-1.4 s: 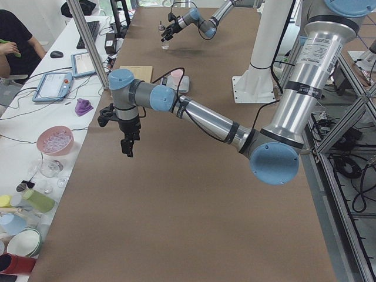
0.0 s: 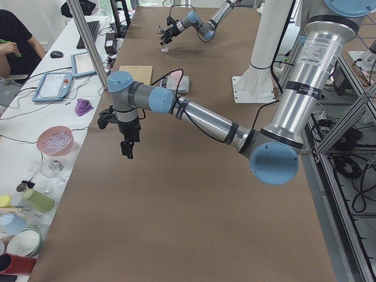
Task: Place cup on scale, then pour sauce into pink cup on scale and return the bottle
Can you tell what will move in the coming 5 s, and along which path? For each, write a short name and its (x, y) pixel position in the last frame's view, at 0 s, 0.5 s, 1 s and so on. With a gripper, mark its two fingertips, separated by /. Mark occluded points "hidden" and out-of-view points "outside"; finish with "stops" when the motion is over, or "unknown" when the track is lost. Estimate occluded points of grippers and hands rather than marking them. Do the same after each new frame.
robot's right gripper: (161, 44)/(161, 39) (161, 44)/(161, 40) (161, 45)/(161, 40) (161, 45)/(161, 40) (162, 45)/(162, 39) (165, 43)/(165, 37) (172, 38)/(171, 32) (181, 25)/(180, 19) (174, 9)/(173, 4) (167, 2)/outside (168, 4)/outside

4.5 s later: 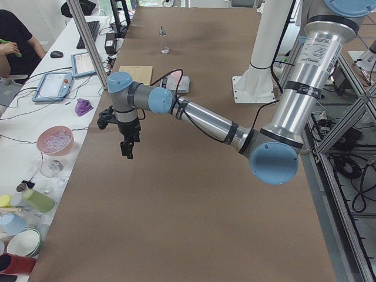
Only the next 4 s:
robot's left gripper: (131, 158)/(137, 143) (130, 164)/(136, 148) (130, 183)/(135, 163) (144, 199)/(146, 177) (145, 198)/(147, 177) (146, 196)/(148, 174) (154, 206)/(156, 184) stops
robot's right gripper: (167, 2)/outside (168, 4)/outside (174, 8)/(174, 4) (179, 8)/(180, 4) (188, 8)/(189, 3) (187, 10)/(187, 6) (185, 9)/(184, 5) (184, 4)/outside (184, 2)/outside

